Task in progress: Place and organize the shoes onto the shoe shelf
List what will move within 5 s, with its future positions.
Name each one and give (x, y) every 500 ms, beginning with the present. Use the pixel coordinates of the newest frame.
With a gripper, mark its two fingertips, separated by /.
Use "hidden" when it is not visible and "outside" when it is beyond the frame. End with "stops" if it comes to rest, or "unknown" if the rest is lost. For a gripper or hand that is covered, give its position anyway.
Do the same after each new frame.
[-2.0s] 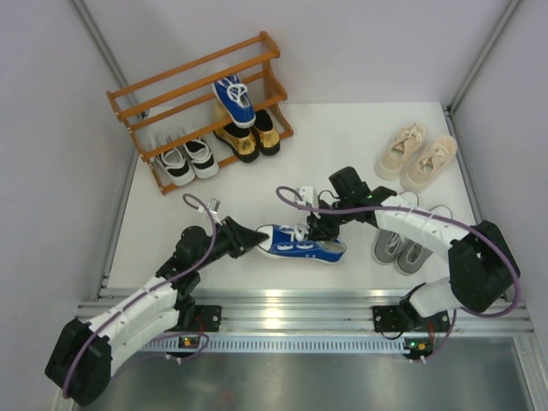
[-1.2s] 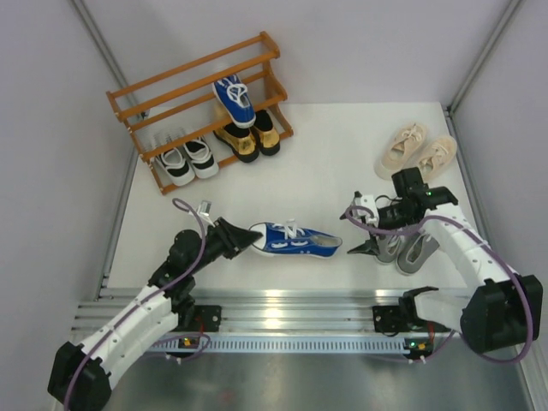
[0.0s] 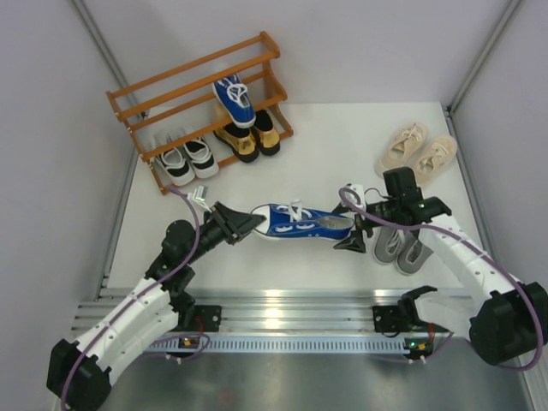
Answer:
blue sneaker: (302, 222) (302, 218) (301, 216) (300, 217) (315, 219) (321, 216) (323, 198) (324, 194) (321, 203) (322, 210) (324, 214)
left gripper: (266, 218)/(262, 222) (266, 214)/(262, 218) (265, 211)/(262, 215) (263, 207)/(259, 211) (240, 197)/(237, 201) (236, 211)/(233, 216) (242, 223)/(239, 227) (250, 226)/(247, 230) stops
right gripper: (331, 213)/(333, 247) (329, 208)/(329, 242) (328, 205)/(326, 237) (328, 207)/(327, 236) (335, 202)/(332, 226) (337, 194)/(332, 216) (338, 181)/(331, 200) (340, 182)/(333, 200) (344, 205)/(342, 218) (349, 214)/(349, 235) (354, 221)/(356, 249)

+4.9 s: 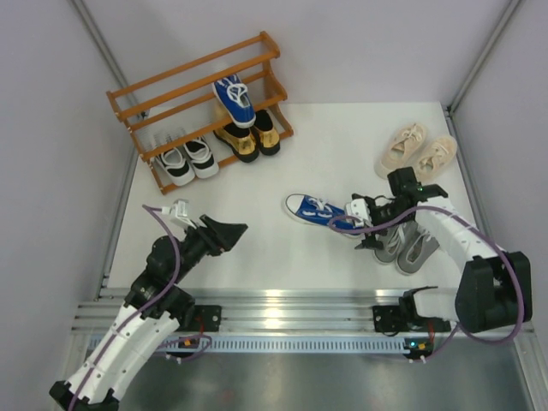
blue sneaker: (324, 214) (324, 214) (324, 214) (324, 211) (318, 182) (304, 141) (286, 112) (274, 100) (264, 87) (260, 86) (258, 89)
left gripper: (247, 225)/(245, 229) (247, 229)/(245, 232) (247, 229)/(244, 232) (245, 229)/(243, 233) (243, 230)/(241, 233) (241, 229)/(238, 233) (238, 228)/(236, 231) stops
right gripper: (353, 219)/(355, 248) (357, 224)/(359, 248) (355, 225)/(359, 241) (353, 226)/(357, 235) (343, 199)/(345, 206) (322, 161)/(324, 167) (297, 132)/(301, 139) (285, 123)/(288, 129) (275, 117)/(278, 123) (268, 116)/(271, 122) (263, 116)/(267, 122)

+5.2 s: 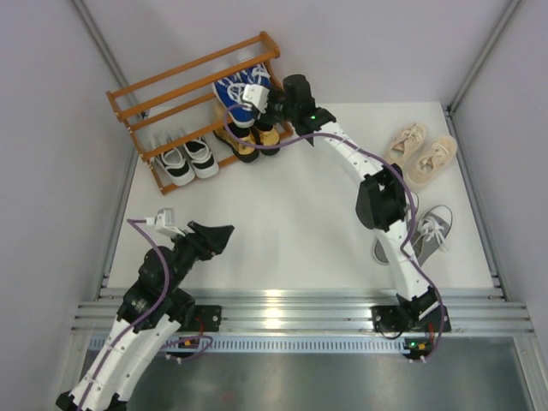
right gripper: (263, 114)/(266, 120) (258, 109)/(263, 116) (262, 113)/(277, 127) (265, 117)/(282, 128) (268, 111)/(277, 119) (268, 109)/(274, 115) stops

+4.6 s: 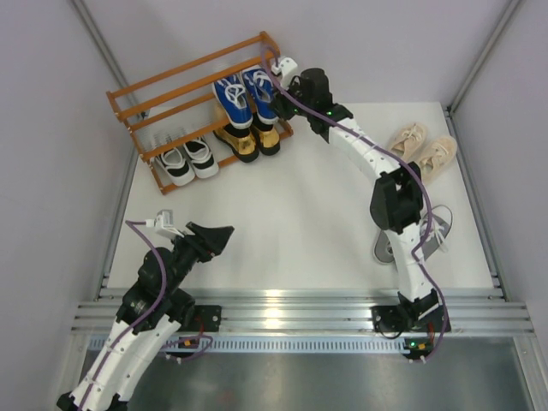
left gripper: (234, 227)/(231, 231) (234, 227)/(231, 231) (234, 225)/(232, 229) (238, 207)/(235, 212) (238, 152)/(236, 158) (227, 119)/(225, 124) (236, 119)/(234, 125) (238, 122)/(237, 127) (245, 128)/(243, 133) (236, 159)/(233, 164) (234, 198)/(230, 202)
right gripper: (270, 105)/(275, 112) (267, 104)/(272, 111) (263, 106)/(271, 115) (268, 117)/(285, 131) (326, 146)/(348, 162) (355, 174)/(379, 193) (359, 176)/(383, 194) (362, 176)/(385, 194) (373, 175)/(394, 194) (396, 160)/(413, 176) (413, 145)/(425, 156)

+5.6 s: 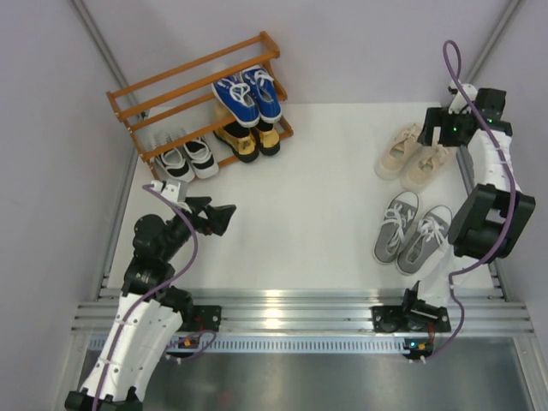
beige sneaker: (401, 151) (401, 151) (399, 152) (392, 147) (346, 153) (303, 172) (294, 184) (291, 191) (288, 199) (280, 215) (276, 228)
left gripper: (236, 206)/(233, 211) (238, 206)/(235, 211) (245, 203)/(242, 207) (263, 200)/(260, 204) (299, 195)/(296, 199) (308, 190)/(304, 194) (298, 193)/(294, 198) (290, 201)/(287, 206) (282, 208)/(279, 215) (273, 226)/(270, 232) (270, 241)/(267, 248)
right gripper: (418, 140)/(430, 146) (392, 152)/(399, 157) (400, 148)/(405, 152) (400, 140)/(404, 144) (355, 145)/(359, 150) (310, 166)/(314, 170) (299, 177)/(303, 181) (296, 184)/(300, 188) (294, 191)/(298, 195) (290, 209)/(303, 212) (303, 217)/(328, 222)

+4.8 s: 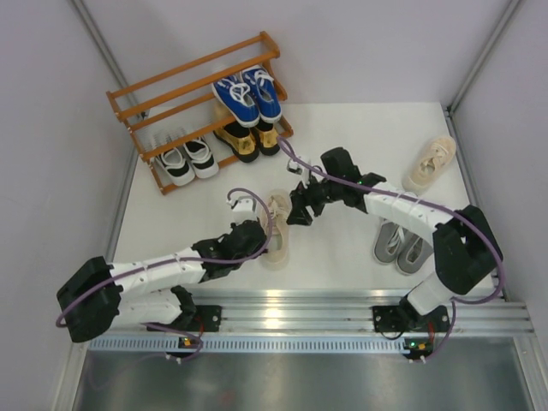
beige sneaker: (276, 228) (276, 228) (276, 228) (272, 226) (246, 198) (216, 182) (192, 165) (177, 149) (165, 137) (160, 131) (156, 125)
left gripper: (267, 241)/(265, 247) (274, 241)/(271, 249) (273, 245)/(267, 251) (261, 242)/(256, 245) (231, 224)/(225, 227) (208, 202)/(202, 205) (189, 181)/(182, 184) (174, 164)/(168, 167) (163, 149)/(158, 153) (161, 142)/(155, 145) (158, 134)/(153, 138)
right gripper: (287, 222)/(310, 224) (323, 211)/(349, 219) (326, 218)/(355, 226) (329, 216)/(358, 225) (331, 215)/(361, 224) (333, 214)/(362, 224) (334, 213)/(363, 223) (335, 213)/(365, 223) stops

